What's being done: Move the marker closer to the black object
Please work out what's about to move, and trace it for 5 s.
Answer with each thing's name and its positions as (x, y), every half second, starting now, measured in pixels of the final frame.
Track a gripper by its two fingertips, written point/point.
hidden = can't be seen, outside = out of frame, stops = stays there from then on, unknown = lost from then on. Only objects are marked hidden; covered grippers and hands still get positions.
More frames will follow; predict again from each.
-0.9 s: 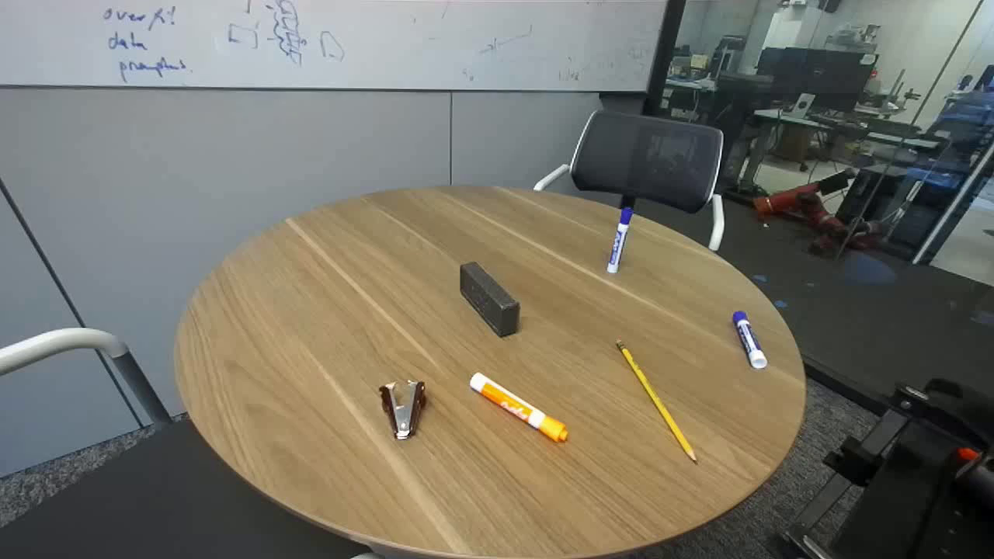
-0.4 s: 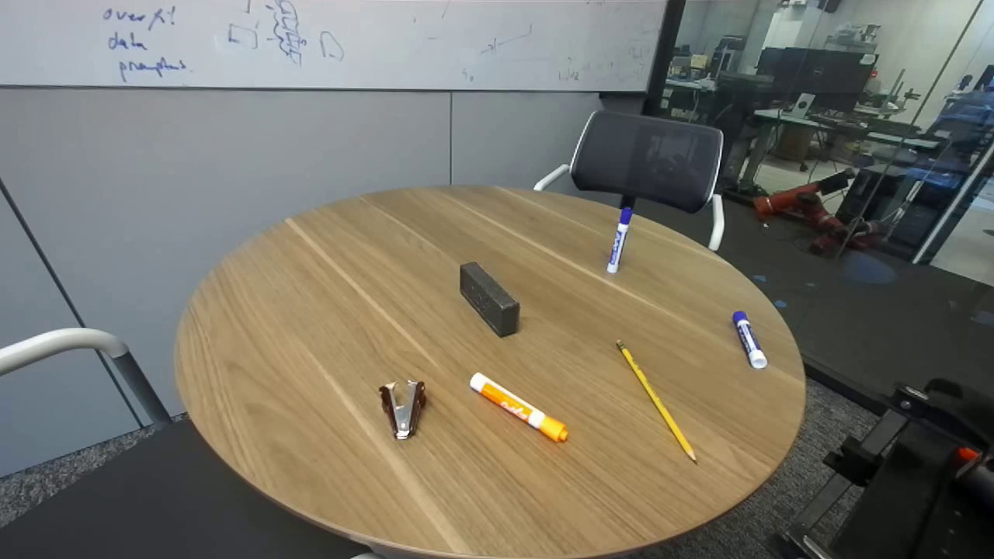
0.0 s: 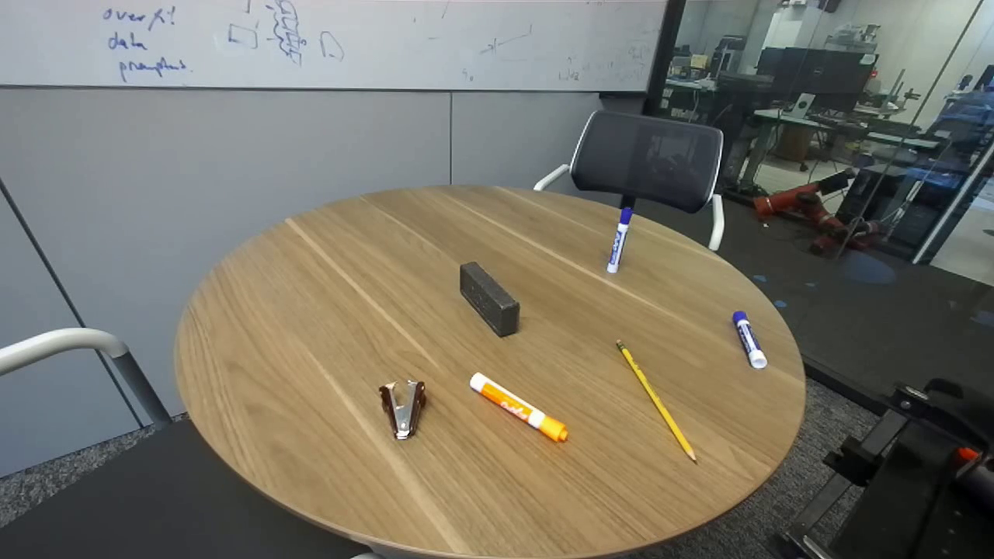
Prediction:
blue and white marker: (750, 340) (750, 340) (750, 340) (750, 340) (750, 340) (754, 341) (759, 344) (730, 315) (627, 234) (554, 236) (559, 266)
gripper: outside outside outside/(975, 75) (880, 236)/(820, 239) (829, 308)/(769, 319) (805, 331)/(748, 343) (778, 344)/(743, 352) (746, 324)/(734, 326) (632, 231)/(619, 232) (553, 235)/(541, 235) (563, 261)/(553, 262)

